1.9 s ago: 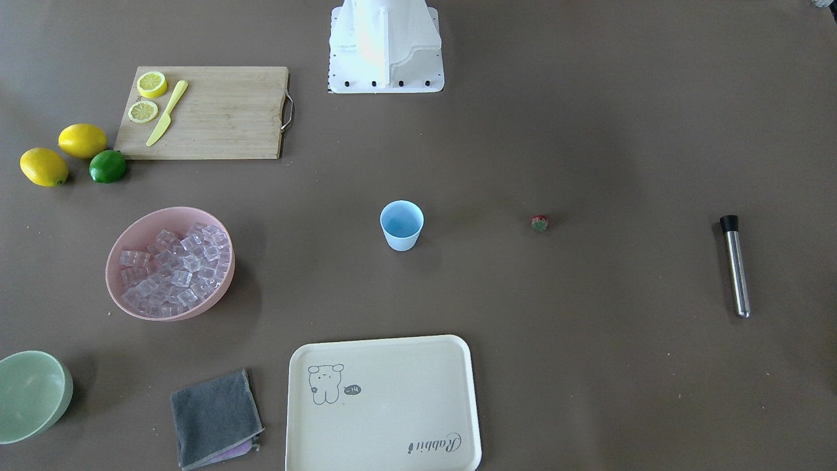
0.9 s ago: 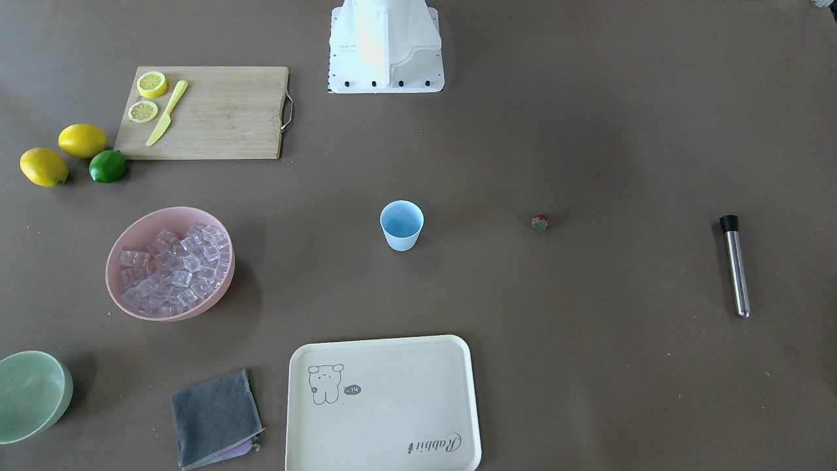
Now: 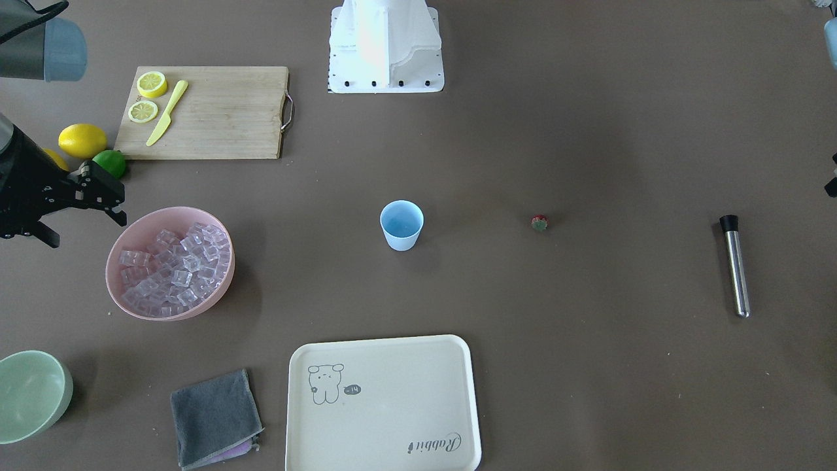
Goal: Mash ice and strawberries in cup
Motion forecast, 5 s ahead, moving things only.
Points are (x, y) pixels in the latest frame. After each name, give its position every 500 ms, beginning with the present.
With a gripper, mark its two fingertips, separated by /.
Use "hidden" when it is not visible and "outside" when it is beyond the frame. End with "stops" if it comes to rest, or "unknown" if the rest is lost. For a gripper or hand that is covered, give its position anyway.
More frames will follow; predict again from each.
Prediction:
clear ice cube: (191, 262) (191, 262) (191, 262) (191, 262) (191, 262) (191, 262) (191, 262) (191, 262) (190, 262) (188, 258) (210, 250)
robot's left gripper: outside/(831, 194) outside/(821, 198) outside/(819, 202) outside/(819, 203) outside/(819, 203) outside/(816, 204) stops
robot's right gripper: (123, 223)/(61, 243) (177, 223)/(120, 241) (205, 247)/(156, 266) (206, 249)/(160, 267) (211, 247)/(166, 264) (213, 249)/(171, 264) (213, 252)/(173, 266) (207, 255)/(174, 267) (201, 258)/(175, 268) (199, 258)/(181, 265) (205, 251)/(186, 258)

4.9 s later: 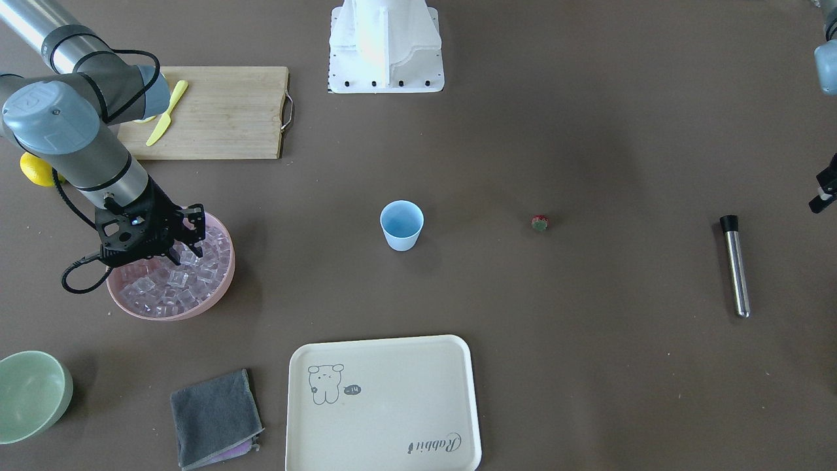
clear ice cube: (187, 255) (272, 237) (357, 218) (416, 209) (410, 219) (405, 230) stops
robot's left gripper: outside/(815, 210) outside/(813, 211) outside/(809, 212) outside/(805, 214) outside/(803, 213) stops
robot's right gripper: (200, 255)/(182, 262) (263, 232)/(242, 238) (392, 213)/(373, 217) (432, 211)/(414, 215) (416, 217)/(399, 221) (412, 216)/(392, 220) (388, 213)/(341, 224) (272, 209)/(224, 227) (216, 228)/(169, 249) (201, 249)/(158, 270) (207, 252)/(168, 272)

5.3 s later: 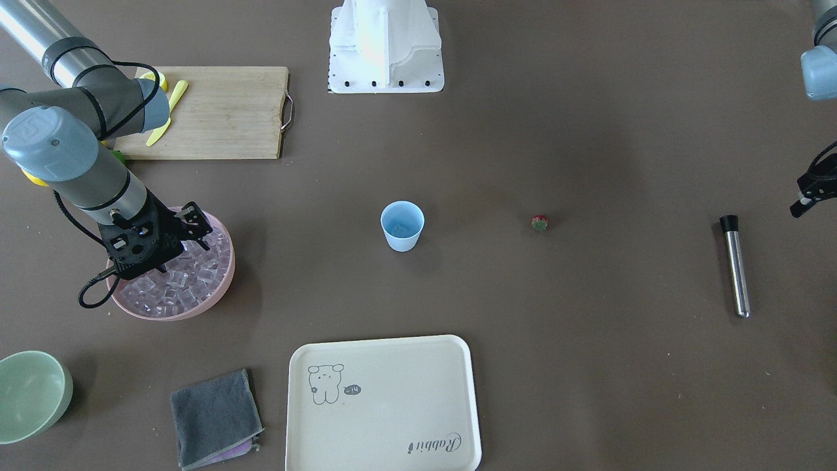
clear ice cube: (191, 245) (191, 245) (191, 245) (191, 245) (192, 247) (192, 246) (231, 241) (296, 236) (348, 230) (383, 222) (399, 220)
robot's right gripper: (206, 249)/(166, 269) (201, 244)/(164, 263) (205, 241)/(172, 258) (204, 242)/(177, 255) (204, 243)/(183, 253) (202, 244)/(189, 250) (227, 220)/(213, 226) (287, 216)/(272, 222) (368, 225)/(354, 229) (400, 218)/(387, 221) (409, 211)/(396, 214)

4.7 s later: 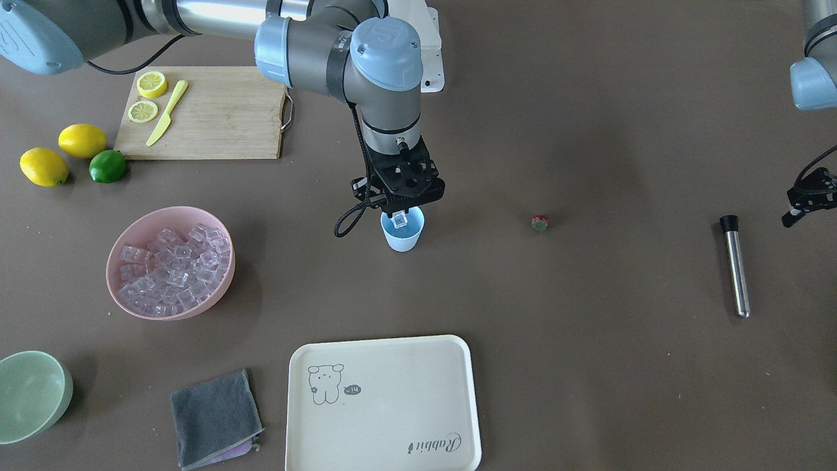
red strawberry: (539, 222) (539, 222) (539, 222) (539, 222) (539, 222) (539, 222) (539, 222) (539, 222) (539, 222) (534, 220) (522, 214)
robot's left gripper: outside/(788, 224) outside/(788, 226) outside/(787, 226) (807, 256)/(751, 239) (646, 243)/(595, 227) (544, 218)/(500, 206) (553, 225)/(509, 215) (573, 235)/(528, 228) (565, 229)/(521, 223) (556, 227)/(529, 224) (539, 218)/(523, 217)
robot's right gripper: (405, 213)/(392, 217) (409, 214)/(396, 217) (425, 215)/(386, 226) (384, 226)/(331, 241) (155, 263)/(90, 290) outside outside outside outside outside outside

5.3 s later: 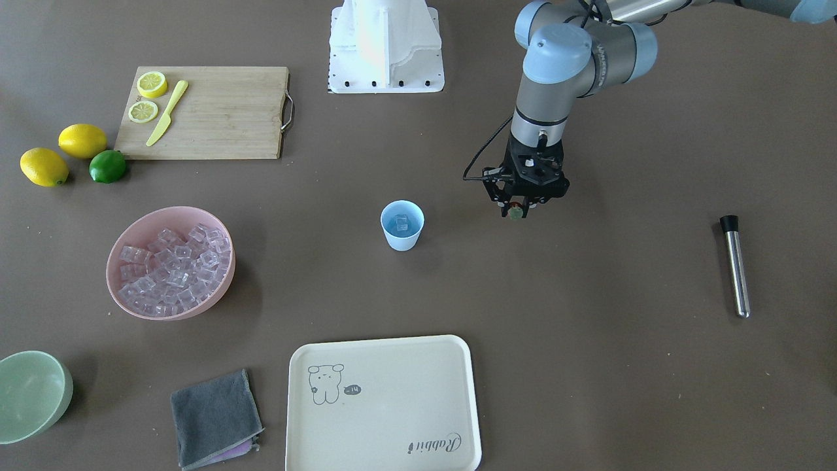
red strawberry: (515, 211) (478, 214) (440, 217) (413, 220) (411, 222) (408, 225) (404, 231) stops
robot's left gripper: (505, 211)/(487, 210) (423, 220)/(404, 218) (415, 233)/(397, 232) (417, 219)/(400, 218) (412, 212)/(394, 211) (451, 214)/(403, 211) (639, 260)/(589, 258) (802, 285)/(751, 277) (787, 295)/(737, 287) (773, 288)/(726, 279) (749, 284)/(720, 279)

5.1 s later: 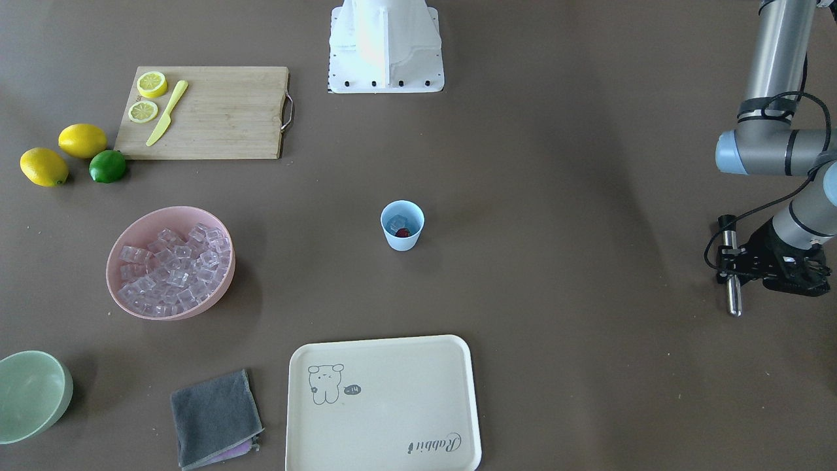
steel muddler with black tip: (731, 266) (673, 262) (614, 259) (556, 255) (506, 235) (455, 215) (441, 204) (432, 195) (421, 204) stops
robot's left gripper: (740, 283)/(719, 280) (737, 287)/(722, 285) (720, 288)/(703, 286) (565, 273)/(547, 272) (444, 225)/(426, 223) (460, 224)/(442, 223) (464, 213)/(447, 214) (438, 195)/(420, 194) (434, 208)/(416, 208) (427, 210)/(410, 211) (430, 214)/(414, 215)

